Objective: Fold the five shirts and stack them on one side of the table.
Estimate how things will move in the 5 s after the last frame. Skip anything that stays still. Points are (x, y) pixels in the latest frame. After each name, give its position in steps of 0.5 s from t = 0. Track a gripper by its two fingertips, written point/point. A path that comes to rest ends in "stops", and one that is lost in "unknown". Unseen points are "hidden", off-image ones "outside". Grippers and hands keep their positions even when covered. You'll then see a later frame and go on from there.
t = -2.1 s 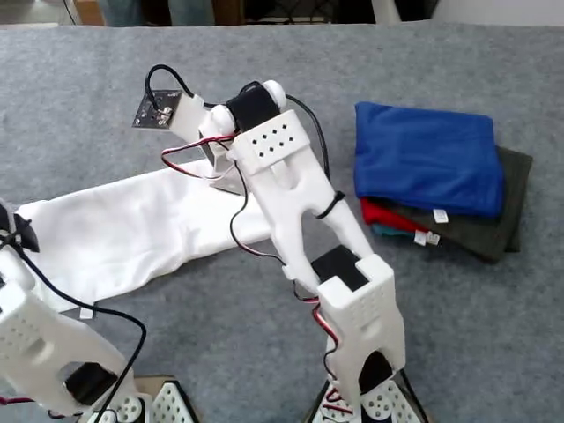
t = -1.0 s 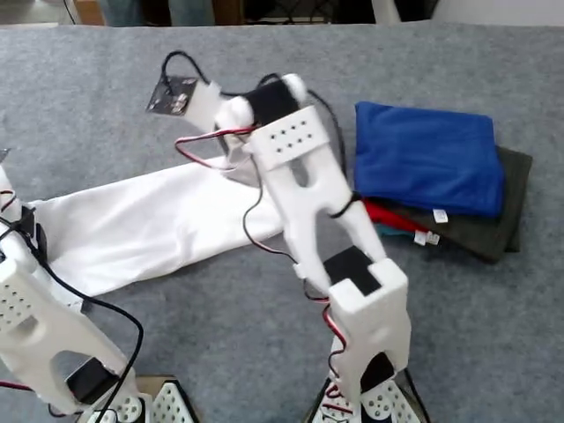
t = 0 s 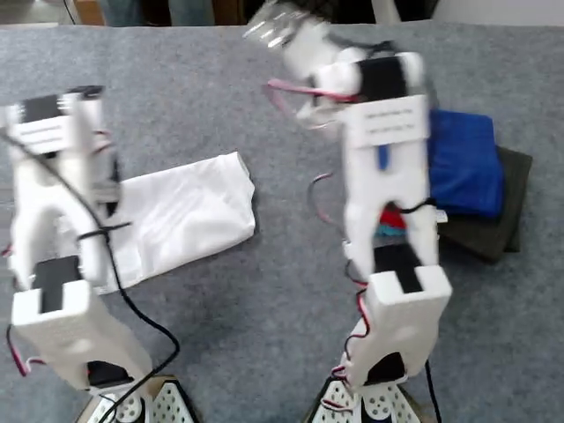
white shirt: (156, 220) (182, 211) (187, 210) stops
left gripper: (104, 214)/(111, 213) (213, 189)/(220, 189) (228, 193)/(241, 194) (196, 181)/(231, 176) (90, 180)/(119, 162) (82, 208)/(105, 191) (69, 211)/(91, 192) (68, 209)/(89, 190) (68, 207)/(88, 188) stops
right gripper: (324, 133)/(341, 123) (431, 123)/(449, 119) (422, 123)/(440, 119) (376, 123)/(395, 115) (297, 135)/(316, 125) (234, 177)/(250, 166) (241, 166)/(253, 157) (235, 166)/(248, 156) (223, 178)/(238, 167) (251, 204)/(266, 194) (266, 215)/(283, 204)

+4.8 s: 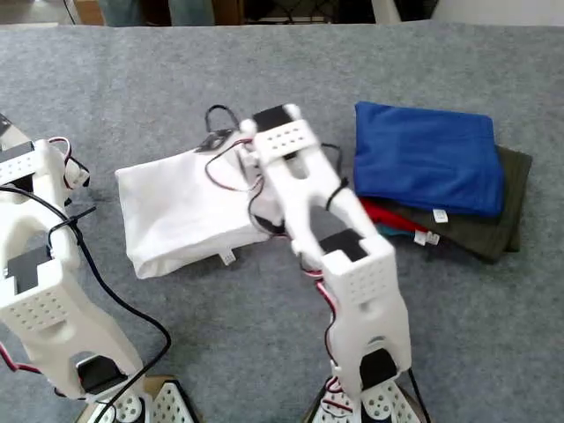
left gripper: (67, 204)/(87, 185) (75, 202)/(97, 184) (101, 187)/(124, 174) (99, 188)/(120, 179) (97, 189)/(116, 183) (124, 254)/(148, 253) (135, 278)/(154, 279) (135, 245)/(144, 244) (137, 235)/(146, 234) (138, 225)/(148, 224) (136, 216)/(146, 215)
right gripper: (273, 231)/(289, 220) (260, 205)/(277, 194) (261, 221)/(278, 210) (260, 198)/(277, 186) (258, 175)/(276, 163) (253, 163)/(271, 150) (248, 163)/(265, 151) (246, 172)/(261, 160) (250, 167)/(265, 156) (253, 162)/(268, 152) (257, 169)/(271, 159)

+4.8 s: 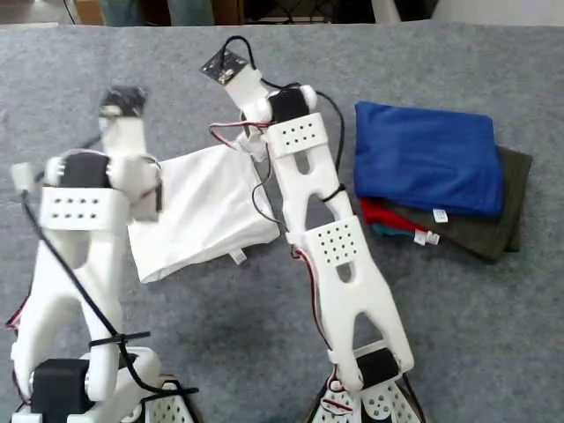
left gripper: (139, 219)/(149, 219) (132, 211)/(141, 209) (125, 203)/(134, 200) (122, 199)/(130, 197) (122, 199)/(130, 197) (122, 199)/(130, 197) (122, 199)/(130, 197) (121, 199)/(130, 197) (120, 200)/(129, 197) (119, 201)/(128, 198) (101, 197)/(126, 183)
right gripper: (256, 160)/(270, 149) (260, 183)/(274, 174) (264, 207)/(278, 198) (265, 204)/(281, 196) (260, 213)/(278, 205) (242, 223)/(271, 209) (226, 225)/(265, 206) (221, 232)/(259, 213) (221, 234)/(253, 219) (220, 235)/(247, 225) (221, 235)/(239, 227)

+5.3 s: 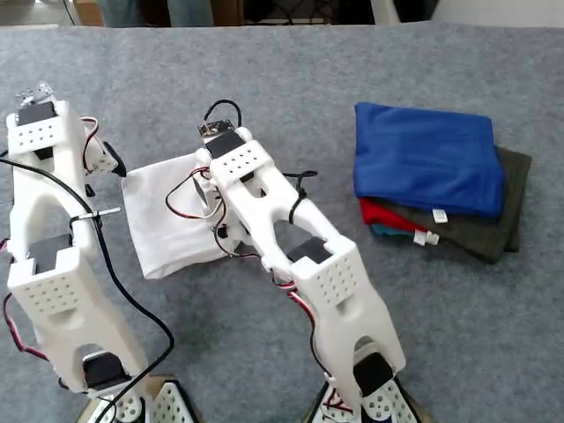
white shirt: (195, 212) (196, 212) (196, 212) (196, 212) (196, 212) (195, 210) (221, 187) (289, 136) (356, 101) (413, 127) (424, 149)
left gripper: (91, 195)/(124, 174) (112, 202)/(146, 185) (101, 189)/(137, 172) (121, 204)/(155, 189) (117, 198)/(145, 189) (126, 190)/(137, 187) (151, 167)/(161, 165) (217, 114)/(226, 114) (284, 75)/(292, 75) (346, 90)/(353, 92) (358, 111)/(369, 115)
right gripper: (222, 235)/(234, 229) (222, 235)/(234, 229) (222, 235)/(234, 229) (222, 235)/(234, 229) (222, 235)/(234, 229) (222, 235)/(234, 228) (253, 217)/(264, 212) (333, 175)/(343, 172) (408, 147)/(417, 147) (455, 172)/(464, 174) (466, 180)/(476, 182)

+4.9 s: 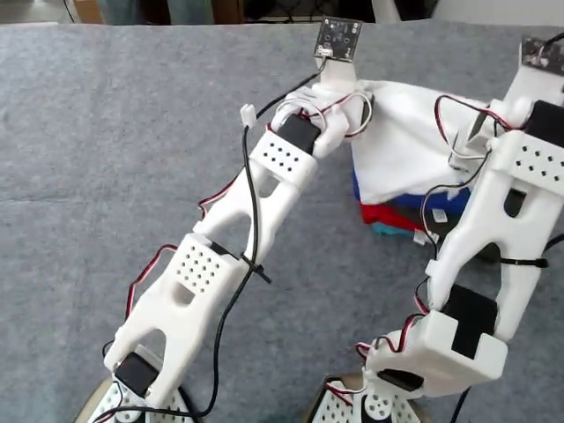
white shirt: (424, 144) (423, 167) stops
left gripper: (359, 107)/(366, 109) (338, 120)/(357, 127) (246, 103)/(266, 107) (190, 143)/(211, 145) (133, 182)/(155, 183) (131, 239)/(151, 239) (129, 295)/(148, 294) (130, 314)/(148, 312) (130, 319)/(149, 317) stops
right gripper: (465, 179)/(474, 181) (465, 181)/(482, 184) (445, 179)/(473, 184) (386, 212)/(410, 212) (328, 244)/(347, 240) (325, 260)/(342, 255) (321, 275)/(338, 271) (320, 281)/(336, 277) stops

